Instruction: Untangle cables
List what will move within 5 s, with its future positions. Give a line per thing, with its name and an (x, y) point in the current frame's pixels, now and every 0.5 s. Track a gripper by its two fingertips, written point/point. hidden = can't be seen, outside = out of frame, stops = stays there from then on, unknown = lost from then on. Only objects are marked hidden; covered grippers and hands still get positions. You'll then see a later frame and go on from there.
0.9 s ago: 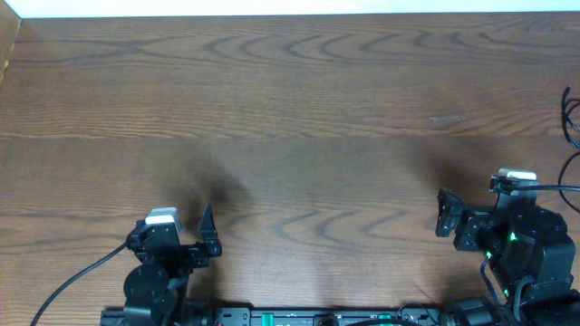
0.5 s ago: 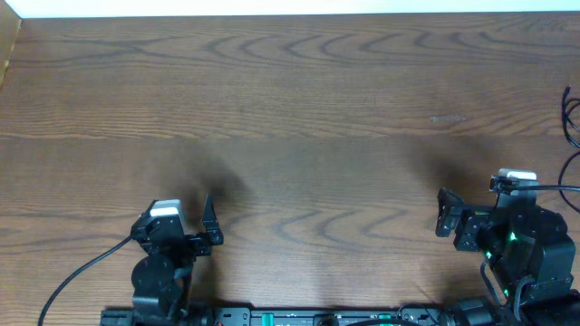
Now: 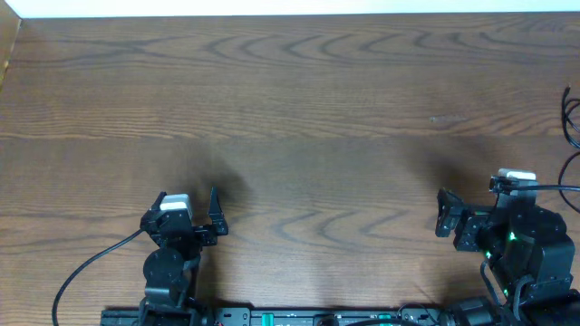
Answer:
robot's left gripper: (167, 194)/(214, 190) (164, 185)/(212, 182) (151, 188)/(199, 181) (157, 186)/(205, 183) stops
robot's right gripper: (441, 190)/(496, 193) (441, 190)/(496, 193) (441, 190)/(496, 193) (441, 190)/(496, 193) (441, 190)/(496, 193) (441, 190)/(496, 194) (455, 170)/(509, 180) (460, 177)/(511, 189) (459, 175)/(509, 185) (454, 176)/(503, 186) (444, 179)/(496, 182)

